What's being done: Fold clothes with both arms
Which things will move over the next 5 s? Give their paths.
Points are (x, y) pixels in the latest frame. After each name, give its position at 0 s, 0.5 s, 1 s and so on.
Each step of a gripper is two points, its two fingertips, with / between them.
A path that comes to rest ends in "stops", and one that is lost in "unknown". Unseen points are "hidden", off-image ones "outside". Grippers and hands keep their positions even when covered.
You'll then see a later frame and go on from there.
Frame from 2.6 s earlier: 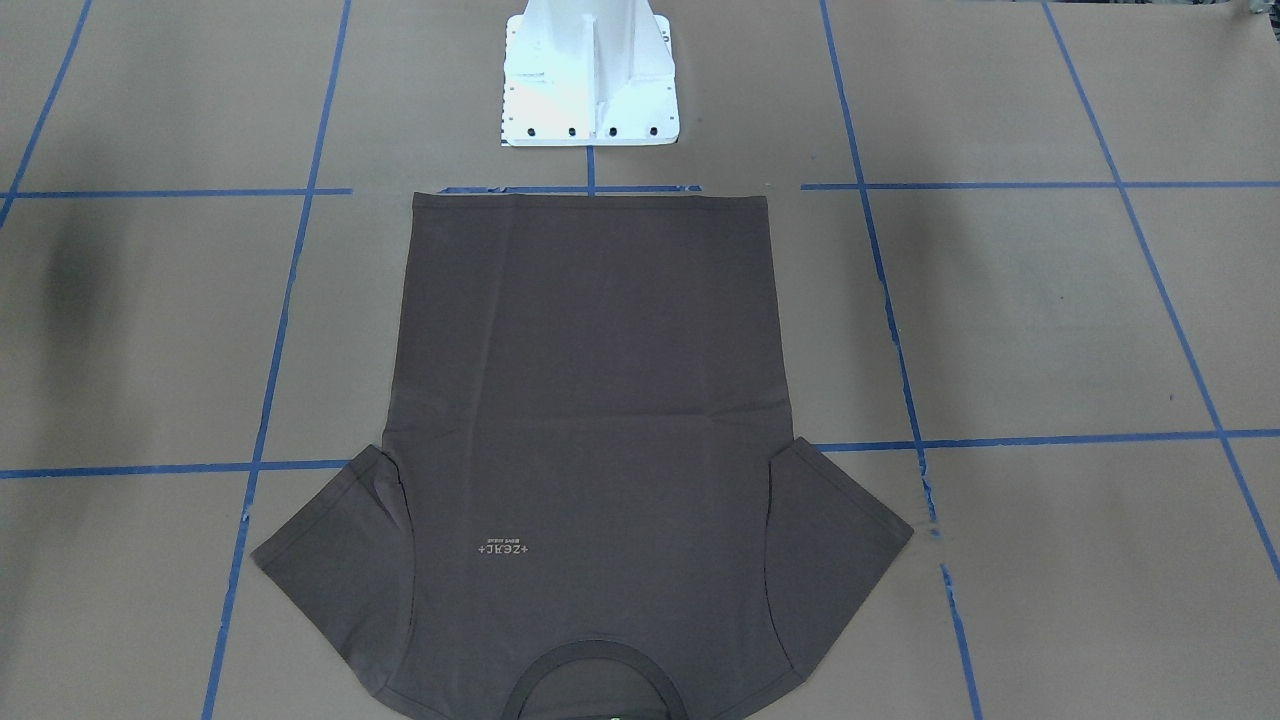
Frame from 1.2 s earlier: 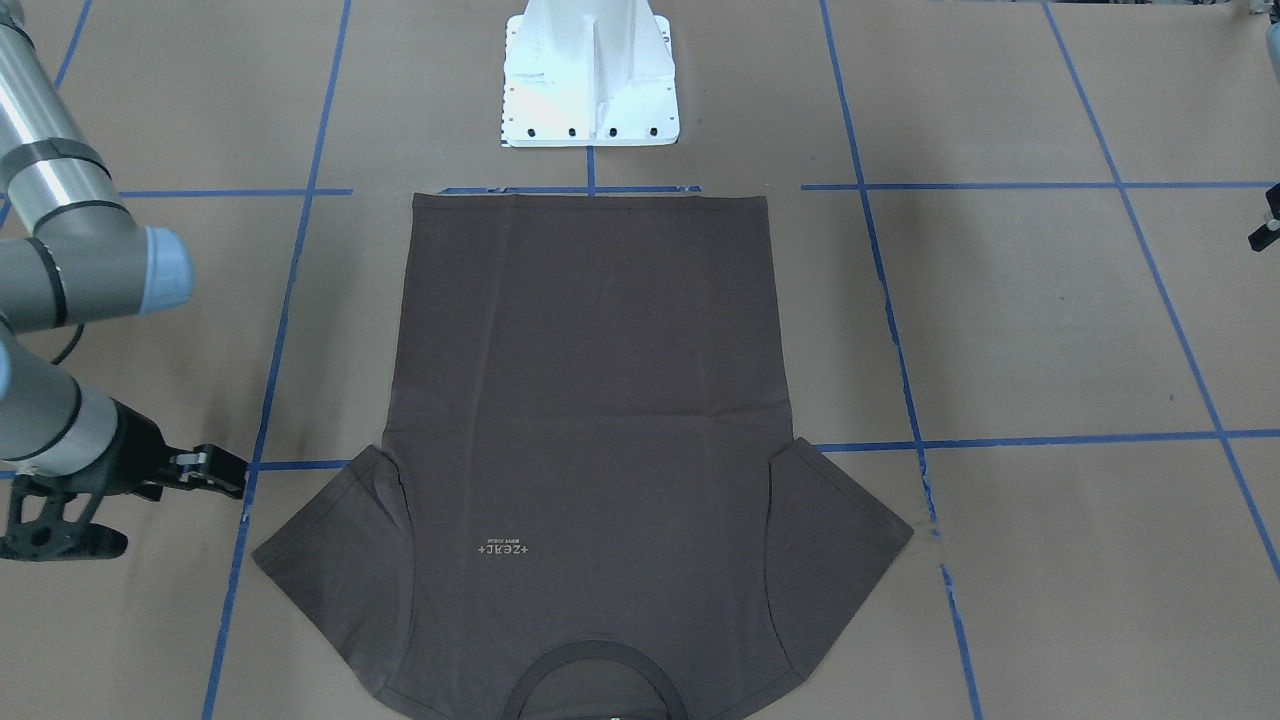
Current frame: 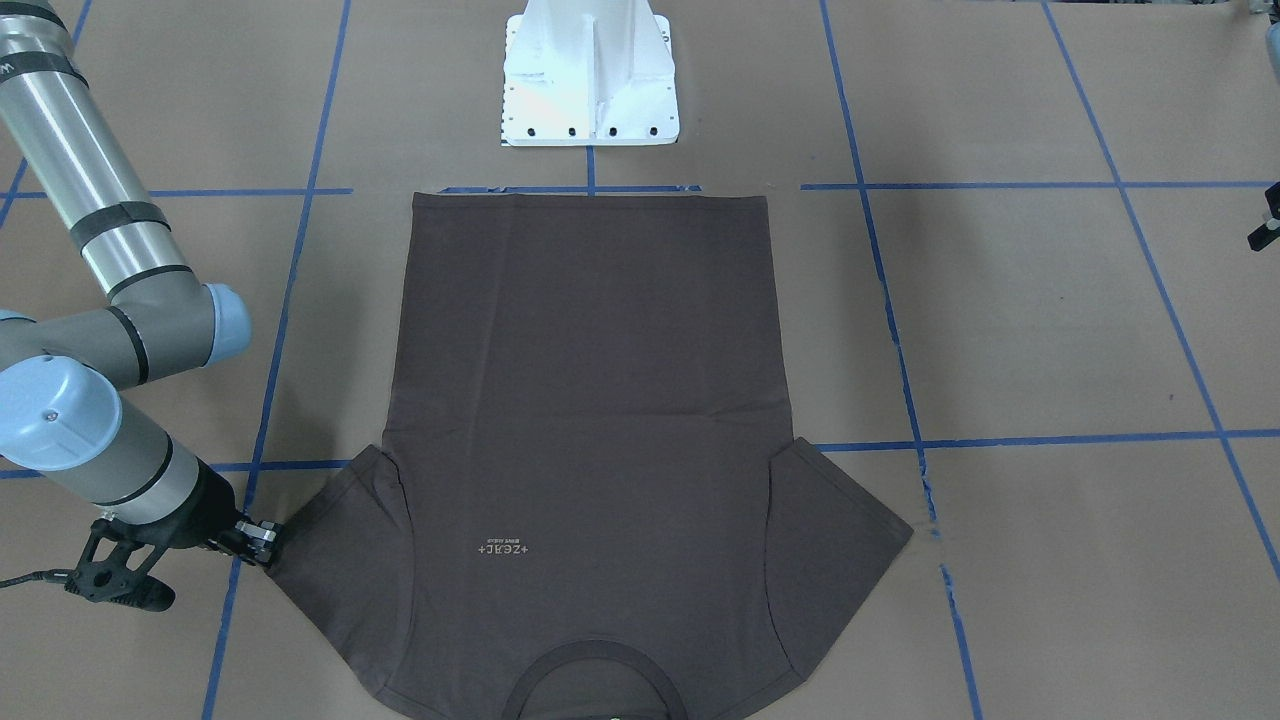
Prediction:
robot's left gripper: outside/(1254, 248) outside/(1254, 248) outside/(1254, 247) outside/(1241, 244) (1175, 325)/(1113, 293) (1019, 454)/(952, 441) (965, 525)/(903, 522) (923, 526)/(881, 524) (912, 523)/(875, 521) (884, 526)/(882, 526) (851, 536)/(850, 536)
robot's right gripper: (275, 562)/(258, 558) (323, 558)/(323, 558) (436, 566)/(435, 565) (496, 561)/(465, 559) (501, 469)/(432, 473) (421, 379)/(355, 390) (382, 347)/(318, 359) (382, 357)/(318, 367) (382, 363)/(319, 372) stops

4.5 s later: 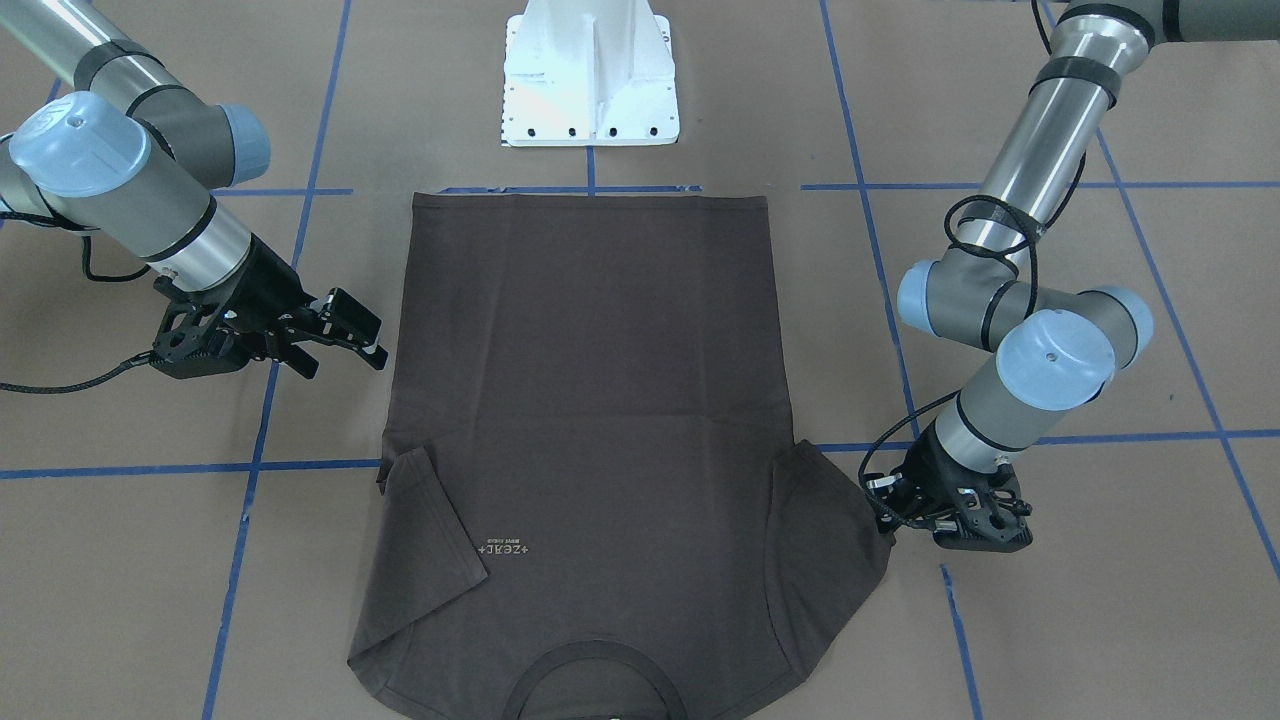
robot's left gripper: (882, 527)/(881, 527) (848, 537)/(846, 536) (748, 512)/(747, 512) (710, 496)/(688, 495) (700, 427)/(643, 424) (732, 335)/(682, 326) (737, 318)/(683, 309) stops
robot's right gripper: (382, 364)/(319, 373) (381, 367)/(317, 376) (380, 369)/(316, 377) (380, 372)/(316, 380) (406, 342)/(349, 340) (454, 243)/(400, 236) (452, 189)/(406, 175) (435, 196)/(398, 180) (433, 199)/(408, 188) (431, 202)/(407, 191) (421, 200)/(416, 198)

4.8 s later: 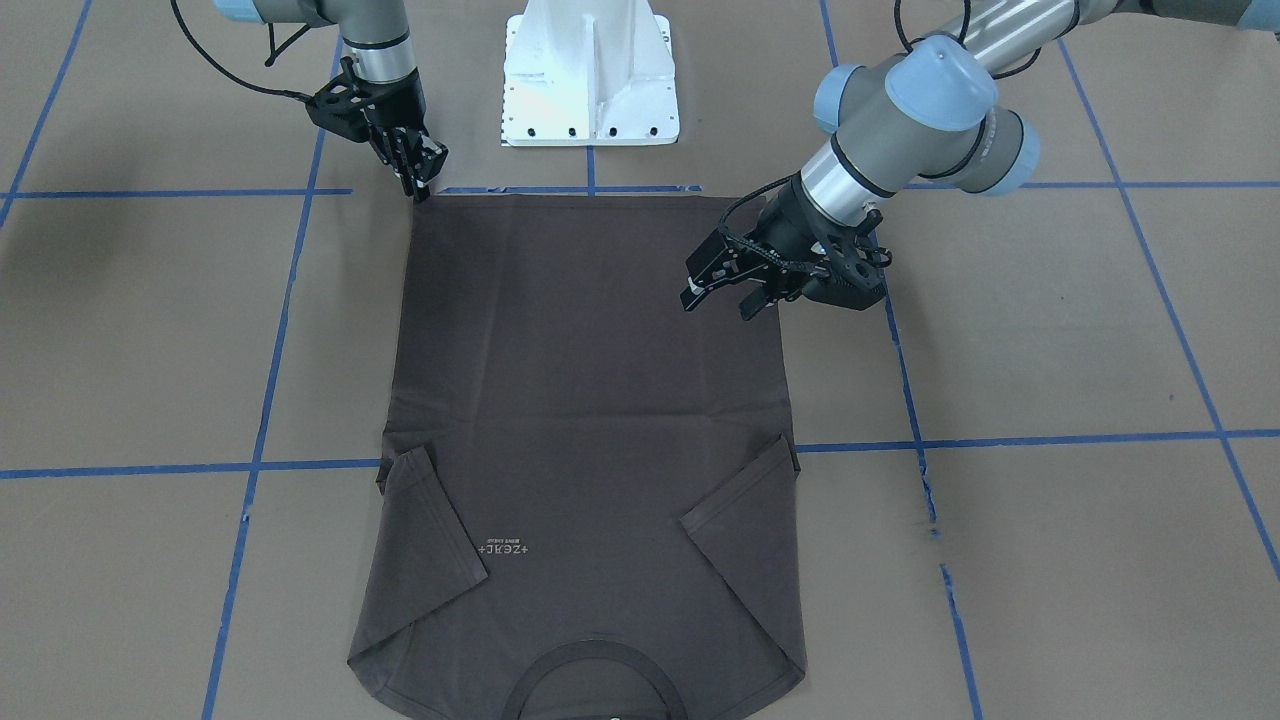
dark brown T-shirt: (588, 470) (588, 470) (588, 470) (588, 470) (588, 470) (588, 470) (590, 468) (592, 466) (594, 464) (596, 456) (599, 444)
robot's left gripper: (739, 317)/(686, 308) (739, 316)/(685, 308) (741, 250)/(692, 252) (758, 214)/(716, 226) (769, 213)/(732, 227) (773, 207)/(739, 220) (769, 203)/(739, 215) (767, 202)/(740, 213) (766, 204)/(748, 211) (750, 188)/(748, 188) (730, 146)/(729, 147)
robot's right gripper: (427, 202)/(410, 194) (424, 197)/(423, 197) (426, 195)/(426, 195) (425, 195)/(425, 195) (426, 195)/(426, 195) (426, 195)/(426, 195) (426, 196)/(425, 196) (426, 196)/(425, 196) (426, 196)/(425, 196) (426, 195)/(426, 195) (423, 175)/(423, 175)

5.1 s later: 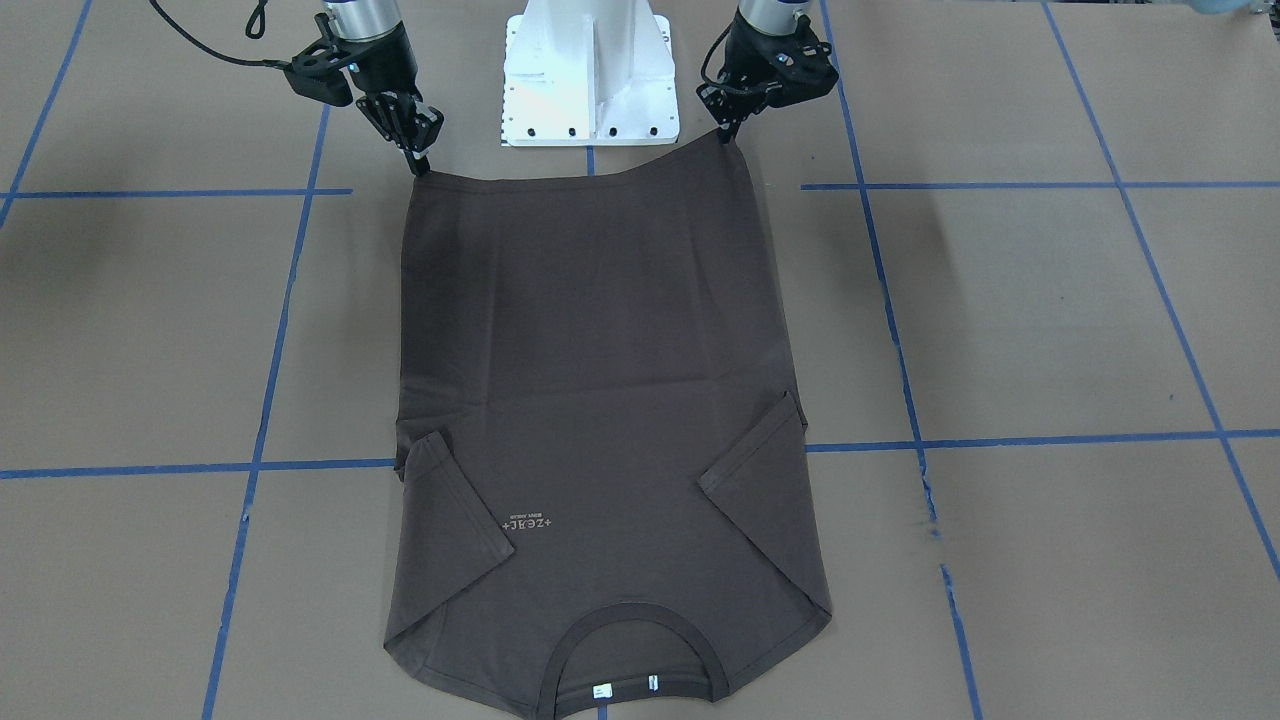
dark brown T-shirt: (600, 442) (601, 460) (603, 497) (604, 519) (604, 530) (604, 534) (604, 534) (604, 534) (604, 534) (604, 534) (589, 505)
robot's left gripper: (725, 143)/(724, 144) (729, 215)/(728, 215) (756, 363)/(755, 363) (834, 499)/(832, 500) (850, 565)/(845, 567) (844, 581)/(833, 585) (846, 575)/(826, 581) (813, 543)/(786, 548) (809, 531)/(783, 536) stops
robot's right gripper: (424, 176)/(424, 175) (442, 249)/(441, 249) (417, 377)/(417, 377) (371, 521)/(370, 521) (362, 575)/(362, 575) (369, 586)/(368, 585) (382, 589)/(371, 582) (412, 459)/(378, 445) (430, 385)/(394, 370) (435, 416)/(399, 401) (421, 425)/(409, 421)

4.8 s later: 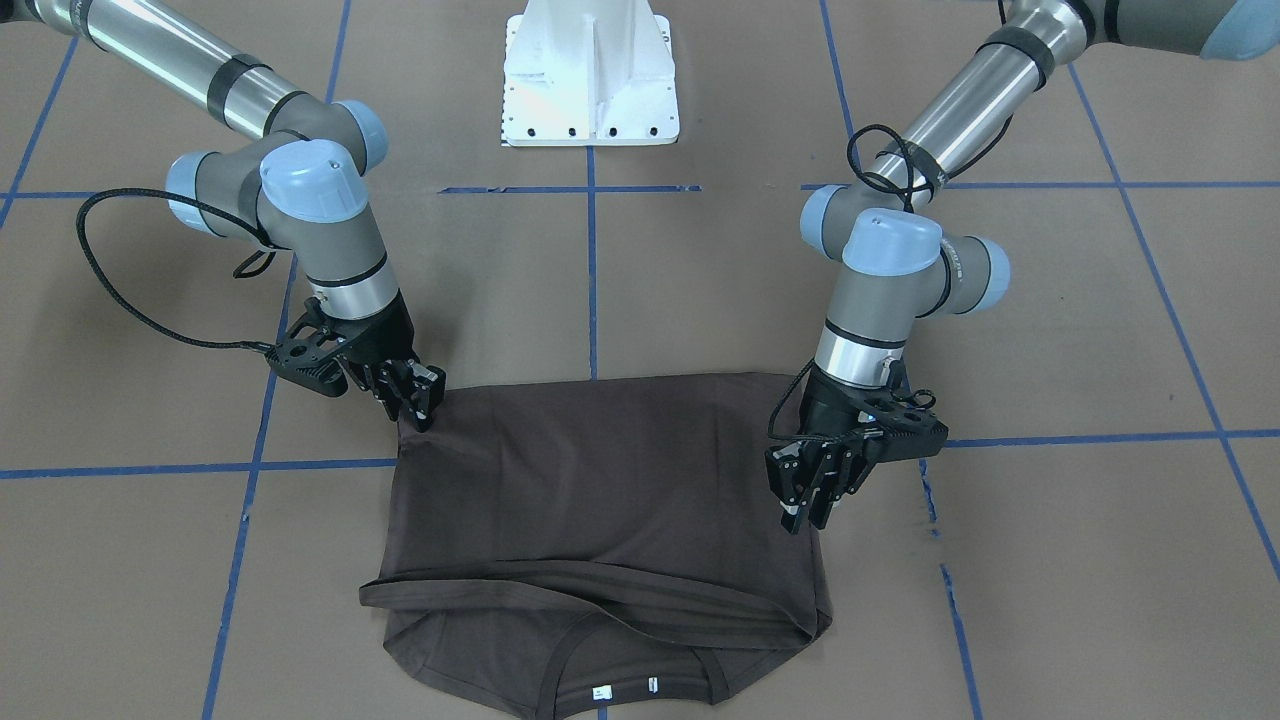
dark brown T-shirt: (604, 534) (563, 454) (523, 374) (492, 314) (493, 316) (494, 316) (494, 316) (495, 317) (496, 318) (537, 361) (592, 419)
robot's left gripper: (814, 528)/(789, 532) (808, 524)/(782, 528) (785, 510)/(759, 513) (731, 459)/(704, 458) (717, 354)/(686, 351) (727, 299)/(696, 303) (725, 283)/(694, 290) (711, 288)/(682, 294) (702, 299)/(692, 301) (743, 357)/(742, 357) (758, 527)/(757, 527)
robot's right gripper: (429, 428)/(398, 416) (422, 399)/(421, 399) (414, 231)/(413, 231) (424, 108)/(419, 108) (421, 140)/(375, 133) (401, 189)/(352, 180) (401, 204)/(352, 195) (406, 214)/(357, 204) stops

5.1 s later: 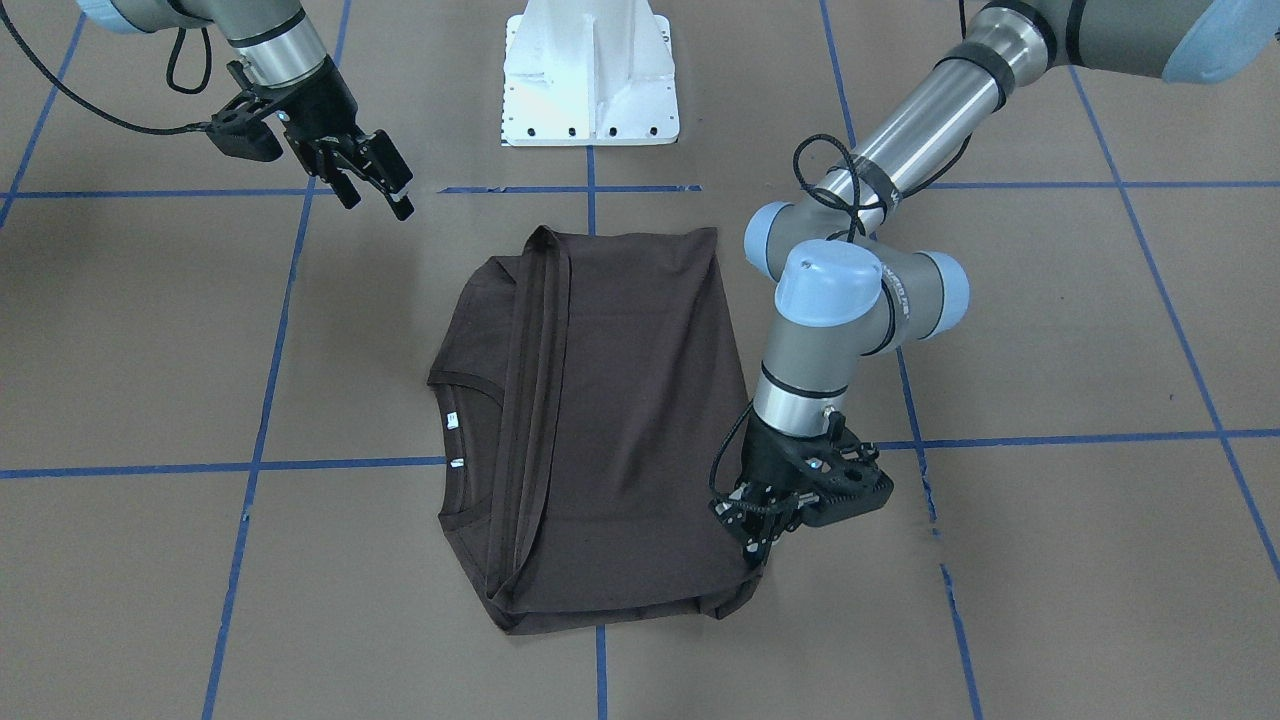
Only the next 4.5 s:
dark brown T-shirt: (602, 430) (612, 446) (616, 452) (616, 452) (616, 452) (616, 452) (616, 452) (616, 451) (610, 446) (600, 440)
robot's left gripper: (755, 556)/(754, 556) (757, 543)/(723, 549) (809, 427)/(768, 426) (815, 419)/(775, 419) (815, 419)/(774, 419) (813, 419)/(773, 419) (813, 418)/(772, 418) (811, 416)/(771, 416) (805, 414)/(765, 414) (800, 412)/(759, 413)
robot's right gripper: (407, 219)/(358, 209) (448, 240)/(397, 230) (543, 249)/(479, 244) (570, 237)/(522, 249) (583, 242)/(553, 254) (596, 247)/(568, 258) (584, 249)/(568, 255) (565, 254)/(565, 254) (537, 236)/(537, 236) (502, 236)/(502, 236)

